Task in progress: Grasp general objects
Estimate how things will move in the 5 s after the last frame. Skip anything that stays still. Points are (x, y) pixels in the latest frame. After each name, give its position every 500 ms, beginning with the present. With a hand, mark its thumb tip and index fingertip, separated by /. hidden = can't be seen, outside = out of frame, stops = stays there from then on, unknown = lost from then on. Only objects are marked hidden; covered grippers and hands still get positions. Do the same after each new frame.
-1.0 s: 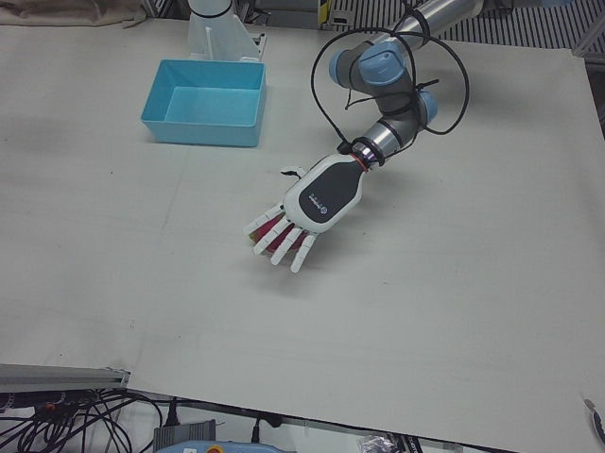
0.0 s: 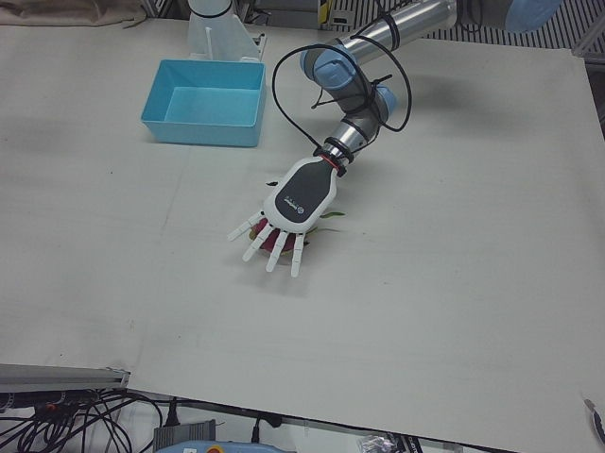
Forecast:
pink dragon fruit: (287, 227) (287, 227) (287, 227) (285, 224) (287, 226) (288, 227) (288, 227) (280, 220) (225, 182) (170, 143) (131, 104)
white five-fingered robot hand: (268, 183)/(229, 238) (268, 188)/(226, 238) (268, 193)/(223, 238) (267, 193)/(222, 236) (272, 198)/(232, 245) (278, 203)/(239, 255) (283, 207)/(248, 262) (274, 204)/(255, 250) (219, 162)/(198, 210) (164, 119)/(141, 170) (124, 77)/(110, 129)

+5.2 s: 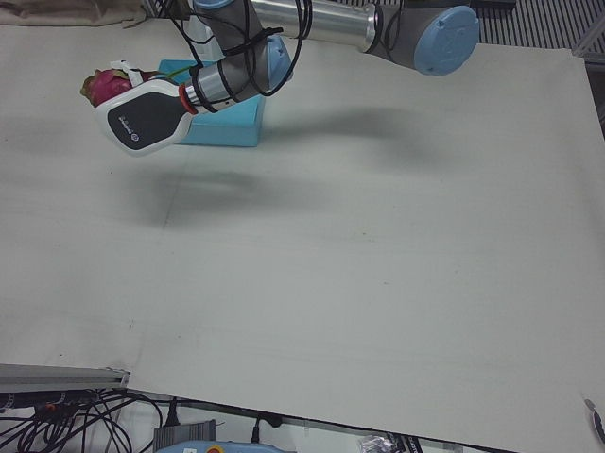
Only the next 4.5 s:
pink dragon fruit: (121, 92) (123, 52) (126, 18) (132, 11) (154, 28) (177, 52) (197, 77) (210, 94) stops
white five-fingered robot hand: (113, 64)/(104, 116) (117, 29)/(106, 79) (122, 0)/(108, 46) (131, 0)/(114, 37) (163, 0)/(114, 44) (181, 21)/(114, 77) (182, 57)/(114, 126) (204, 97)/(143, 181) (270, 142)/(227, 244) (336, 188)/(312, 308)

